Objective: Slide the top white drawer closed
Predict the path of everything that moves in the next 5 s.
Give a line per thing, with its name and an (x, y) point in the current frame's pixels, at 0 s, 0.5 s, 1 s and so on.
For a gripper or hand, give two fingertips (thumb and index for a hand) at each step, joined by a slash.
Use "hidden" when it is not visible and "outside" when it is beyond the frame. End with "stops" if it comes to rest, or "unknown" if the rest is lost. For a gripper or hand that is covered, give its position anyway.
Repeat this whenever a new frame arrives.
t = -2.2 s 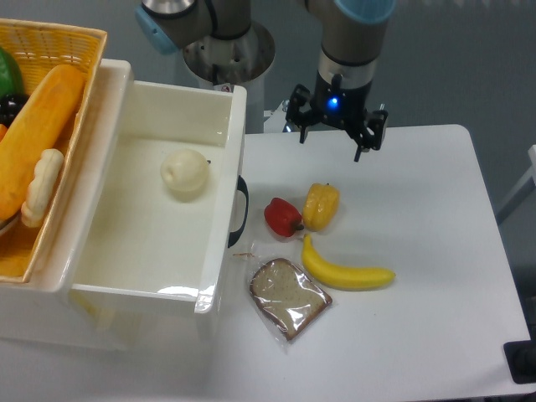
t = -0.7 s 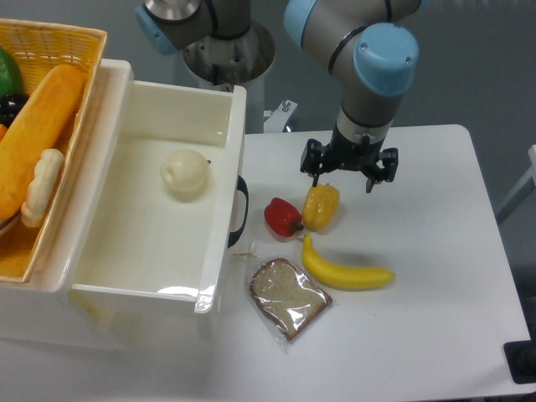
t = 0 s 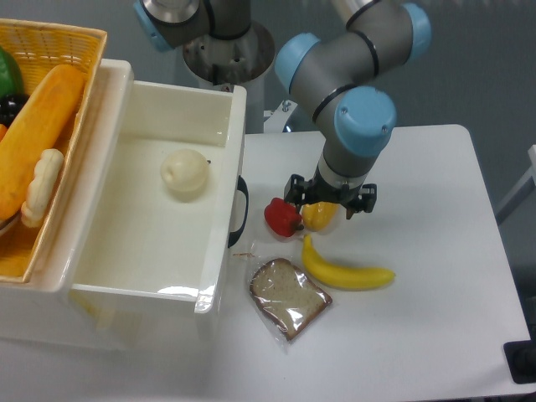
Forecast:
white drawer with black handle: (156, 196) (156, 196) (156, 196) (156, 196) (156, 196) (156, 196) (155, 196) (155, 196) (147, 197) (137, 197) (126, 194)
pale white pear: (185, 173) (185, 173) (185, 173) (185, 173) (185, 173) (185, 173) (185, 173) (185, 173) (176, 173) (165, 172) (152, 169)
gripper: (345, 214)/(298, 209) (332, 226)/(286, 219) (329, 230)/(284, 223) (325, 233)/(280, 226) (316, 238)/(272, 230) (309, 238)/(265, 230) (304, 239)/(260, 230) (299, 239)/(254, 230) (291, 241)/(246, 230) (279, 240)/(234, 228) (265, 238)/(220, 224)

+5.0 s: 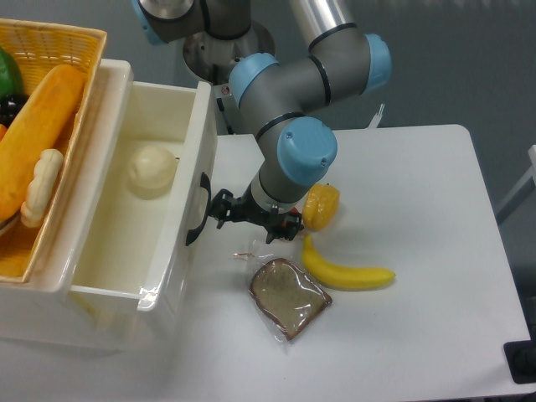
white drawer with black handle: (126, 194) (110, 191) (99, 190) (93, 189) (90, 188) (88, 188) (86, 188) (85, 188) stops
pale white pear: (152, 169) (133, 166) hidden hidden hidden hidden hidden hidden hidden hidden hidden
gripper: (265, 238)/(220, 224) (243, 239)/(198, 223) (232, 240)/(186, 222) (225, 240)/(180, 222) (221, 240)/(176, 221) (218, 240)/(173, 221) (214, 241)/(169, 221) (212, 241)/(167, 221) (209, 241)/(164, 221) stops

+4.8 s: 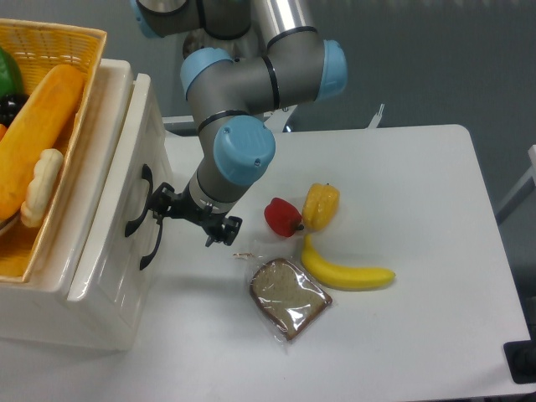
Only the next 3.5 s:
human hand: outside outside outside outside outside outside (132, 372)/(129, 348) (135, 264)/(137, 232)
gripper: (206, 241)/(161, 220) (205, 241)/(160, 220) (204, 241)/(159, 221) (206, 241)/(161, 221) (244, 245)/(199, 224) (321, 224)/(273, 206) (358, 187)/(312, 162) (379, 154)/(335, 129)

